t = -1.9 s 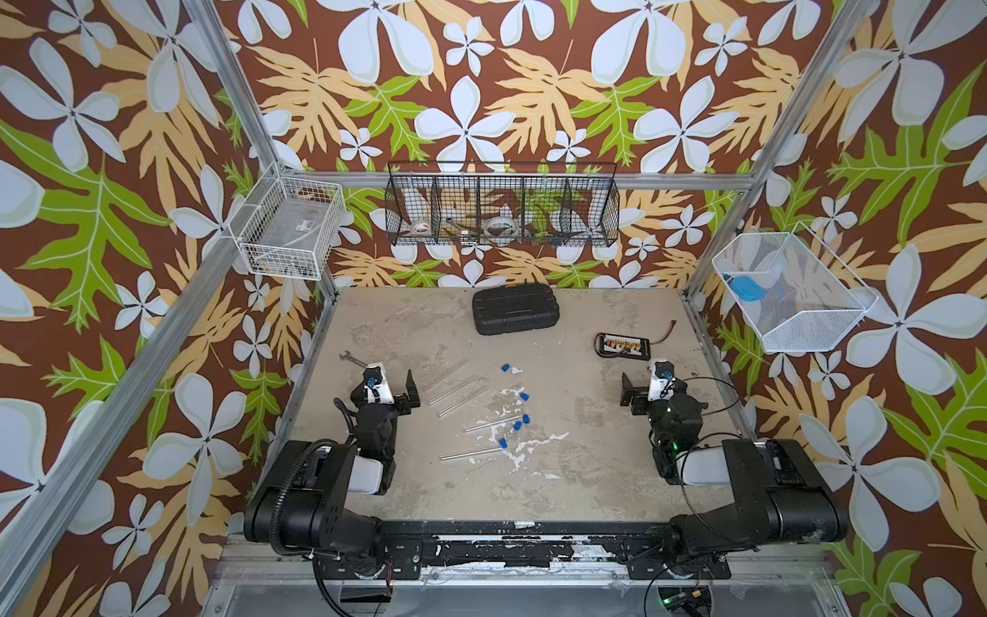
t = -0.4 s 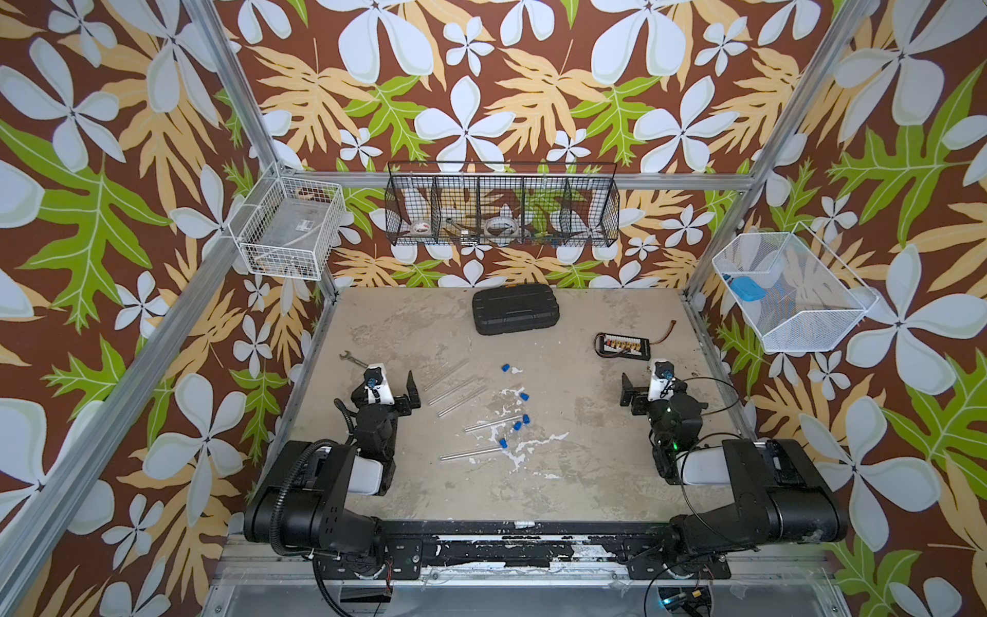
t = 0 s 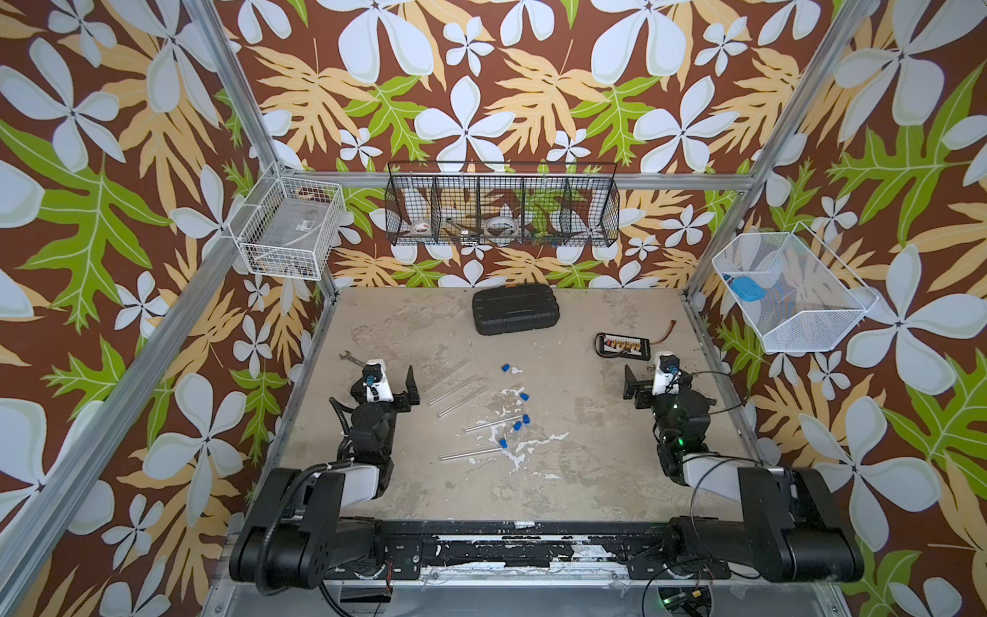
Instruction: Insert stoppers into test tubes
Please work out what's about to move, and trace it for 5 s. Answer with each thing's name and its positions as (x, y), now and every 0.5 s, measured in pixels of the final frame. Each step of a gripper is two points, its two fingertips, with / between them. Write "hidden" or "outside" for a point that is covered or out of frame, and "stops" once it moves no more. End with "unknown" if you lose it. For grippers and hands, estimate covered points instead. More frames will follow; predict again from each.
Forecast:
clear test tube: (470, 453) (470, 453) (470, 453) (470, 453) (470, 453) (471, 453) (472, 453) (473, 452) (481, 433) (489, 420) (489, 420)
robot's left gripper: (370, 371)/(407, 368) (420, 343)/(449, 361) (470, 420)/(477, 449) (470, 436)/(473, 460) (468, 444)/(469, 466) (470, 448)/(471, 462) (472, 453)/(472, 457) (466, 449)/(467, 454) (477, 426)/(479, 431) (491, 409)/(494, 414) (492, 407)/(494, 412)
robot's right gripper: (628, 367)/(667, 365) (629, 345)/(664, 346) (613, 362)/(645, 361) (614, 364)/(645, 363) (615, 368)/(646, 367) (616, 369)/(647, 368) (619, 362)/(651, 363) (619, 362)/(650, 362) (586, 378)/(611, 379) (511, 401)/(531, 399) (500, 404)/(513, 403)

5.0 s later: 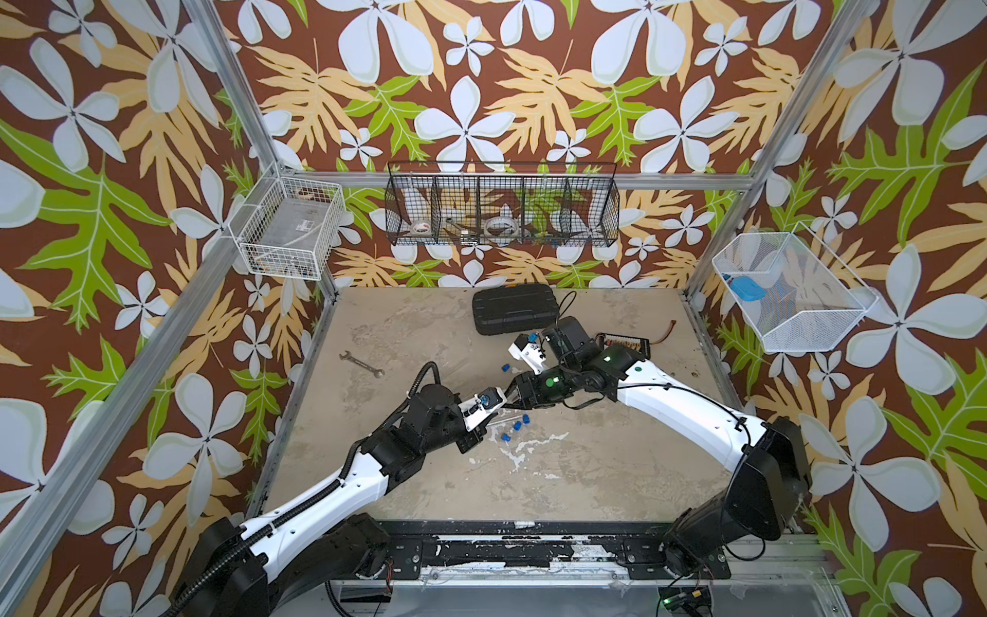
clear test tube: (489, 420) (489, 420) (488, 421) (487, 422) (484, 424) (481, 428) (475, 430) (470, 425) stops
robot's left gripper: (492, 407)/(494, 412) (492, 407)/(494, 412) (492, 407)/(494, 412) (487, 405)/(493, 417) (487, 407)/(491, 416) (486, 410)/(489, 415) (468, 402)/(472, 406) (459, 396)/(463, 399) stops
robot's right gripper: (500, 404)/(513, 403) (500, 406)/(507, 405) (500, 406)/(505, 406) (499, 407)/(502, 407) (498, 409)/(501, 409) (495, 402)/(507, 401) (538, 394)/(552, 382) (534, 398)/(544, 384) (524, 400)/(532, 387) stops

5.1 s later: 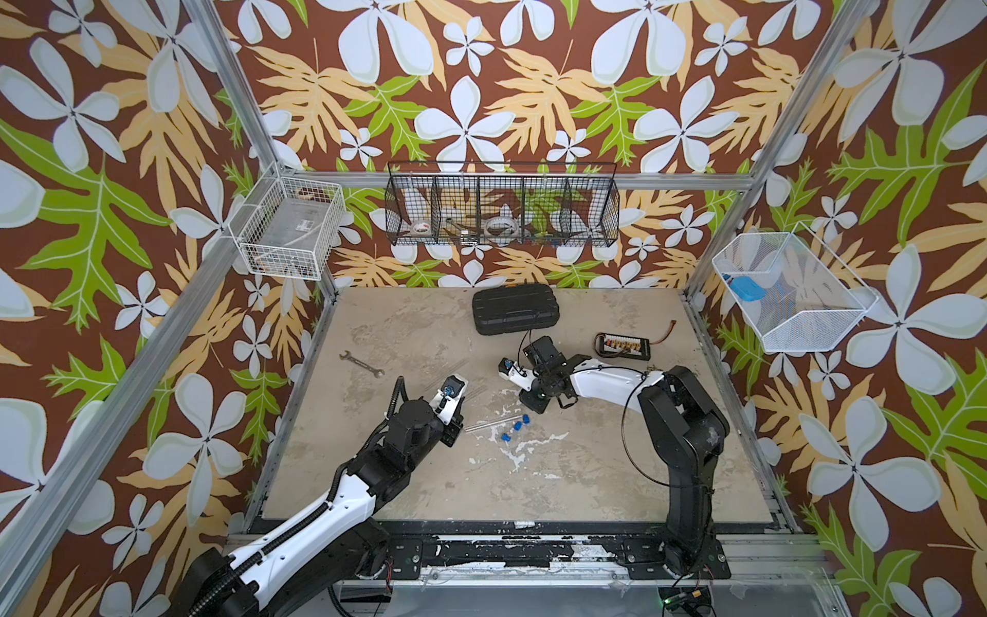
clear test tube: (467, 424) (468, 424) (475, 422) (484, 429) (487, 430) (487, 430) (486, 429) (488, 432) (492, 438) stops
blue stopper: hidden hidden hidden (521, 421) (518, 424) (514, 424) hidden hidden hidden (523, 458) (525, 442)
robot's left gripper: (456, 394)/(460, 397) (456, 393)/(461, 396) (463, 396)/(466, 400) (477, 418)/(478, 423) (478, 419)/(479, 425) (478, 419)/(479, 425) (478, 419)/(479, 425) (475, 416)/(475, 421) (479, 420)/(478, 424) (492, 431)/(491, 435) (489, 430)/(489, 435)
robot's right gripper: (523, 401)/(528, 394) (525, 399)/(527, 395) (531, 394)/(533, 390) (527, 423)/(528, 416) (520, 427)/(521, 420) (518, 428)/(519, 421) (513, 429)/(514, 422) (506, 432)/(507, 427) (507, 441)/(508, 436) (481, 418)/(484, 400) (540, 386)/(548, 370)

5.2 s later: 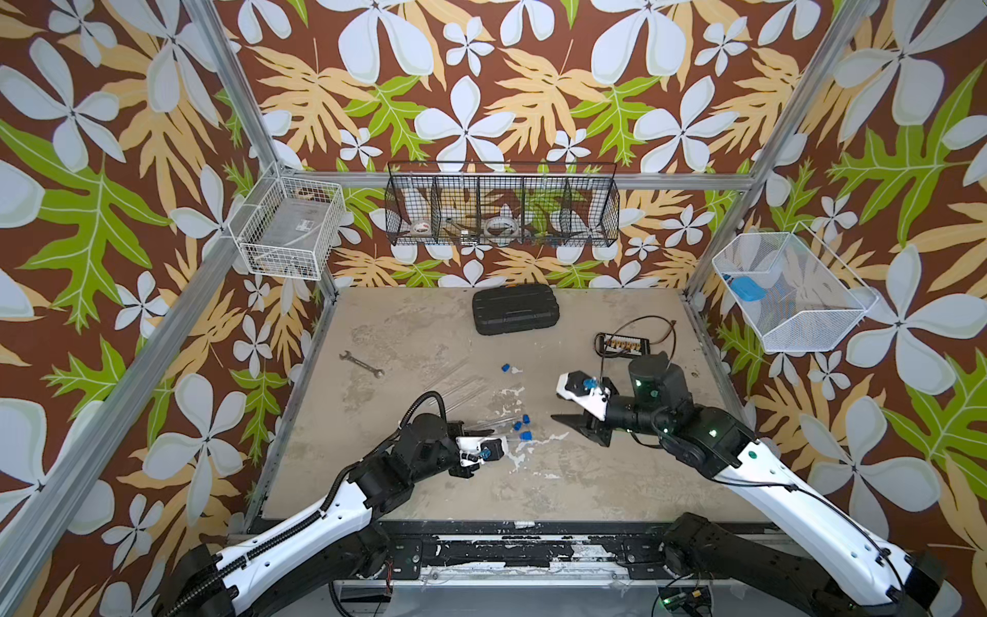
clear test tube: (497, 438) (500, 441) (501, 443) (501, 443) (500, 440) (498, 439) (495, 438) (497, 437) (498, 430) (496, 414) (497, 398)
blue stopper: (526, 435) (531, 440) (532, 443) (532, 441) hidden hidden hidden hidden hidden hidden (525, 384)
robot's left gripper: (492, 431)/(493, 437) (500, 438)/(501, 444) (503, 441)/(504, 447) (503, 442)/(504, 448) (501, 440)/(502, 446) (496, 435)/(497, 441) (489, 435)/(491, 441) (487, 440)/(488, 446) (504, 424)/(505, 430) (502, 431)/(504, 436) (497, 401)/(499, 405)
robot's right gripper: (552, 415)/(557, 395) (541, 445)/(539, 421) (537, 449)/(534, 433) (536, 447)/(534, 438) (533, 443)/(532, 438) (525, 437)/(524, 432) (519, 438)/(519, 434) (516, 442)/(516, 438) (542, 446)/(542, 420) (568, 409)/(579, 391) (566, 398)/(580, 385)

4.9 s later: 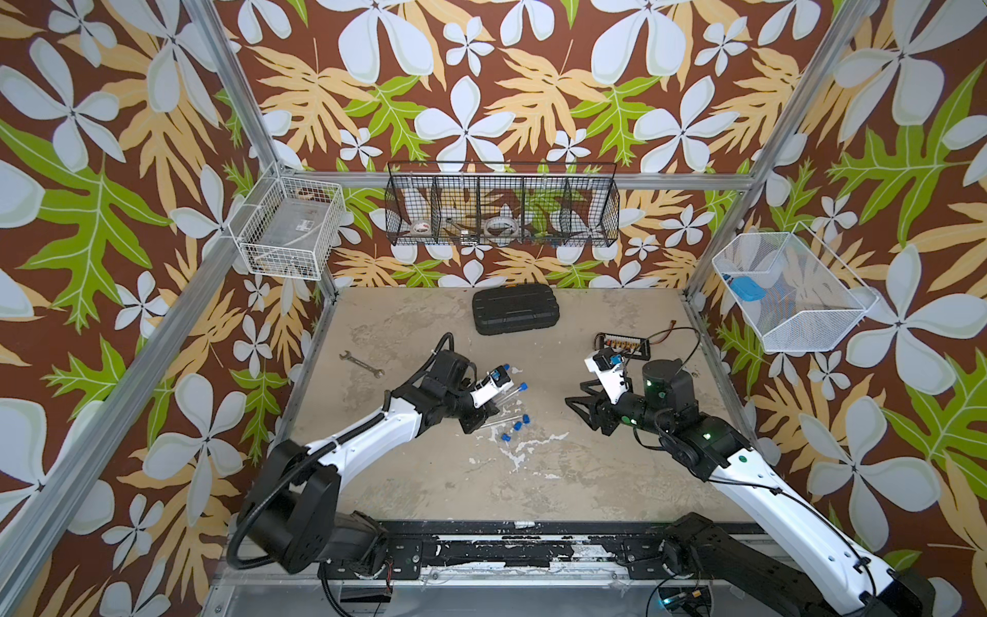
robot's left gripper: (495, 407)/(497, 411) (499, 396)/(501, 400) (494, 406)/(496, 410) (498, 403)/(500, 407) (495, 398)/(500, 406) (485, 383)/(494, 397) (482, 418)/(488, 435) (486, 418)/(491, 432) (489, 422)/(492, 431) (492, 422)/(494, 426) (486, 417)/(488, 422)

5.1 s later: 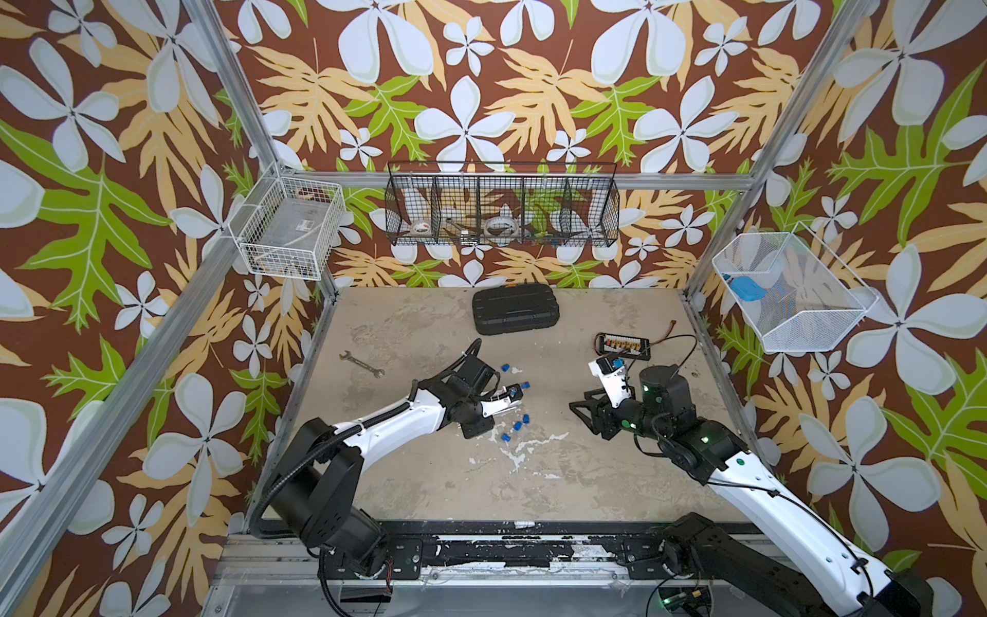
robot's left gripper: (485, 415)/(487, 420) (493, 413)/(495, 418) (504, 405)/(506, 410) (505, 407)/(506, 413) (505, 407)/(506, 413) (504, 407)/(506, 413) (501, 409)/(505, 421) (502, 412)/(504, 419) (502, 413)/(504, 418) (495, 409)/(497, 414) (471, 392)/(475, 396)
robot's right gripper: (570, 405)/(584, 396) (546, 398)/(558, 394) (524, 408)/(533, 406) (517, 407)/(524, 407) (516, 408)/(521, 408) (517, 408)/(520, 408) (518, 409)/(520, 409) (517, 413)/(519, 413) (517, 413)/(520, 413) (535, 387)/(544, 385) (540, 411)/(550, 406)

